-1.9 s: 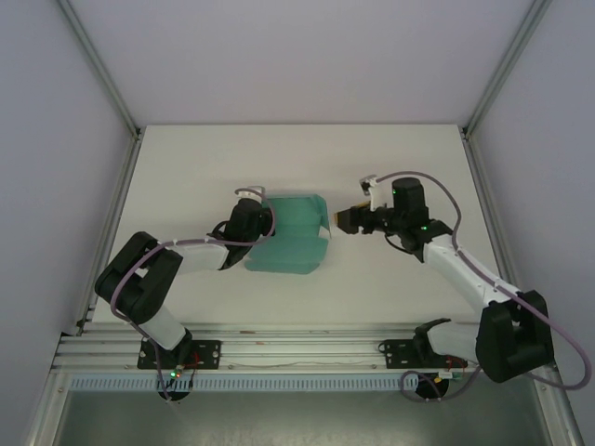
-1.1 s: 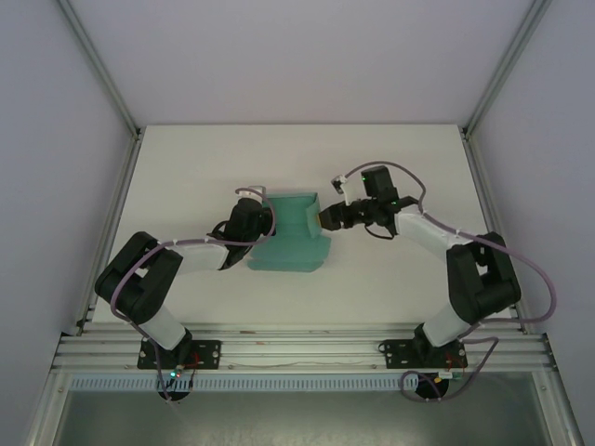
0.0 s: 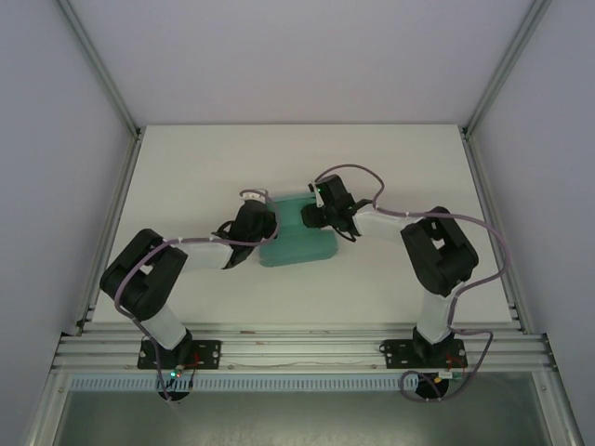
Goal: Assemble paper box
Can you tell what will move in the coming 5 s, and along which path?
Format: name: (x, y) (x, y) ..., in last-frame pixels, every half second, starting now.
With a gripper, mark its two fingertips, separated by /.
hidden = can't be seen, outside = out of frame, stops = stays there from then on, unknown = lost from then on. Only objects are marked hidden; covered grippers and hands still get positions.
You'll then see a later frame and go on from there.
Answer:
teal paper box: (295, 230) (297, 229) (300, 227) (308, 222) (305, 224) (305, 225) (306, 224) (306, 224) (306, 224) (301, 228) (295, 254)
left gripper: (274, 229)/(269, 229) (277, 227)/(271, 227) (280, 225)/(274, 225) (284, 222)/(279, 223) (284, 222)/(279, 223) (284, 222)/(279, 223) (284, 222)/(279, 223) (285, 222)/(279, 223) (285, 221)/(280, 222) (288, 218)/(283, 216) (294, 235)/(291, 230)
right gripper: (303, 213)/(305, 221) (309, 213)/(311, 221) (316, 212)/(319, 220) (313, 208)/(318, 215) (317, 213)/(322, 220) (317, 210)/(320, 218) (318, 211)/(321, 219) (318, 210)/(321, 218) (318, 208)/(321, 217) (334, 196)/(332, 207) (358, 212)/(355, 222)

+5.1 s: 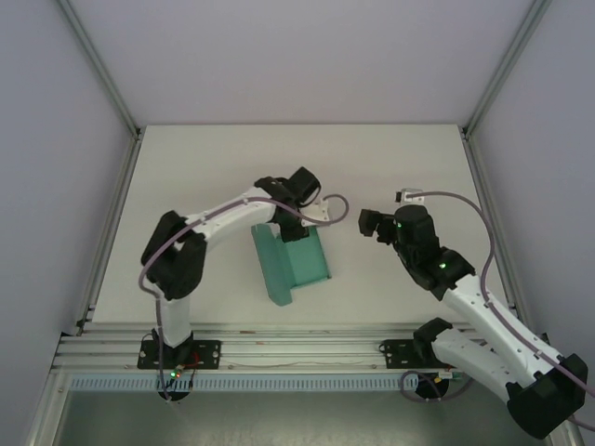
teal paper box: (294, 260) (299, 256) (301, 250) (301, 250) (301, 250) (301, 250) (301, 244) (303, 223) (311, 225) stops
left gripper: (295, 239)/(293, 233) (302, 247)/(302, 241) (304, 243)/(304, 236) (306, 230)/(305, 222) (290, 217)/(288, 213) (260, 211)/(259, 213) (236, 206)/(236, 214) (239, 205)/(239, 212) (250, 206)/(250, 214) (273, 209)/(267, 219) (285, 199)/(276, 211)
right gripper: (363, 216)/(361, 227) (365, 219)/(363, 230) (366, 219)/(365, 230) (369, 219)/(368, 230) (354, 222)/(354, 228) (327, 227)/(329, 226) (308, 231)/(312, 226) (322, 234)/(328, 232) (327, 240)/(333, 243) (328, 216)/(333, 227) (330, 208)/(337, 221)

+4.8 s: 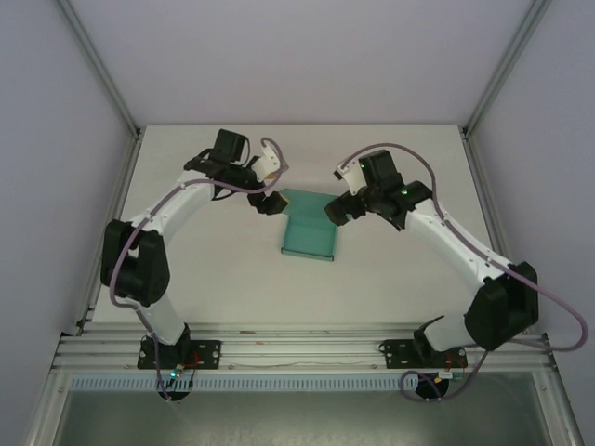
teal paper box: (311, 225) (311, 225) (313, 223) (314, 216) (312, 212) (310, 215) (307, 218) (306, 222) (306, 228) stops
left gripper: (285, 199)/(276, 211) (284, 199)/(276, 211) (284, 195)/(276, 206) (287, 195)/(280, 206) (294, 190)/(291, 201) (292, 199)/(290, 209) (291, 207)/(290, 217) (294, 214)/(293, 224) (302, 215)/(301, 225) (295, 206)/(296, 214) (294, 207)/(296, 216)
right gripper: (327, 208)/(334, 220) (334, 208)/(341, 221) (340, 204)/(348, 217) (338, 199)/(343, 211) (330, 199)/(332, 210) (327, 207)/(329, 217) (324, 214)/(326, 224) (321, 220)/(324, 230) (320, 225)/(323, 236) (322, 232)/(325, 243) (320, 241)/(324, 250)

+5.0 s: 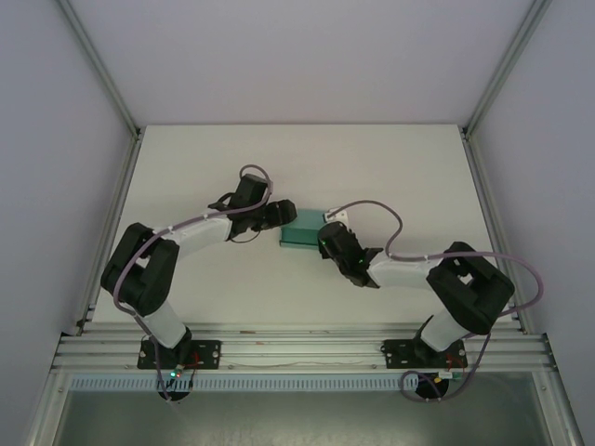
teal paper box: (305, 230) (310, 225) (308, 225) (308, 226) (306, 224) (306, 223) (307, 221) (311, 218) (329, 207) (333, 211) (333, 215)
left gripper: (294, 207)/(296, 216) (296, 212)/(297, 220) (290, 213)/(292, 221) (285, 215)/(287, 222) (281, 216)/(282, 222) (282, 211)/(284, 217) (285, 206)/(287, 211) (290, 201)/(295, 210) (302, 198)/(324, 230) (305, 196)/(312, 242) (307, 203)/(313, 239)
right gripper: (320, 241)/(324, 250) (327, 241)/(328, 251) (331, 239)/(329, 249) (326, 224)/(325, 233) (320, 219)/(319, 227) (317, 214)/(315, 222) (315, 208)/(313, 216) (317, 202)/(318, 212) (335, 194)/(351, 215) (337, 197)/(347, 222) (336, 200)/(343, 226)

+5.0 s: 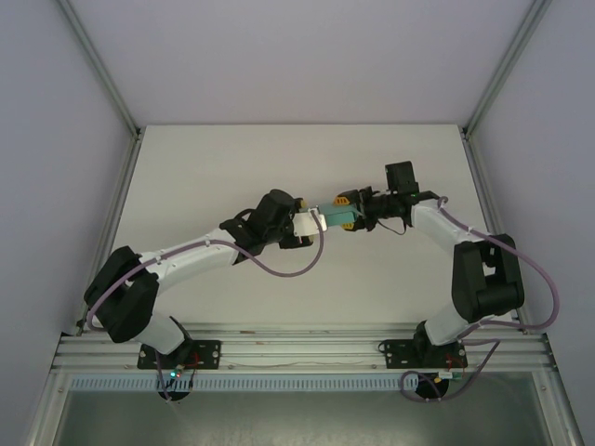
teal paper box: (333, 215) (333, 214) (329, 215) (316, 231) (315, 235) (314, 240) (313, 243) stops
left gripper: (307, 203)/(313, 239) (309, 206)/(311, 229) (308, 208)/(309, 231) (302, 219)/(300, 242) (299, 224)/(296, 246) (296, 228)/(292, 250) (294, 230)/(290, 252) stops
right gripper: (336, 200)/(343, 226) (334, 198)/(341, 226) (340, 188)/(346, 219) (371, 172)/(376, 183) (359, 193)/(364, 203) (347, 213)/(351, 224) (338, 228)/(343, 239) (341, 228)/(347, 240) (337, 228)/(339, 240) (337, 227)/(339, 242) (336, 226)/(338, 246)

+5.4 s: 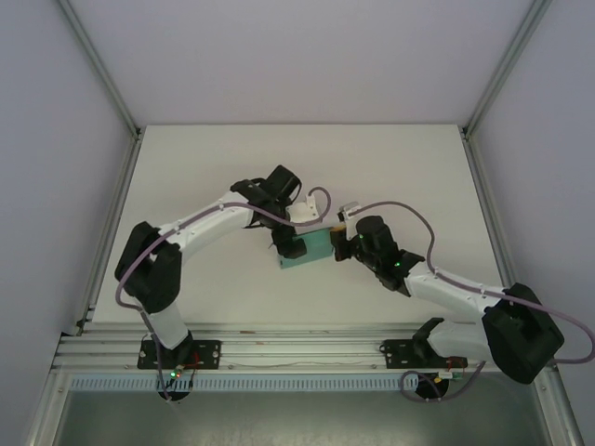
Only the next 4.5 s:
left gripper: (291, 237)/(295, 256) (285, 239)/(276, 251) (277, 240)/(271, 251) (278, 234)/(274, 247) (279, 230)/(277, 242) (279, 228)/(278, 239) stops
right gripper: (332, 229)/(335, 248) (330, 227)/(333, 245) (329, 227)/(331, 245) (327, 230)/(329, 246) (324, 234)/(326, 250) (326, 234)/(327, 252) (328, 234)/(328, 254) (329, 234)/(328, 255) stops

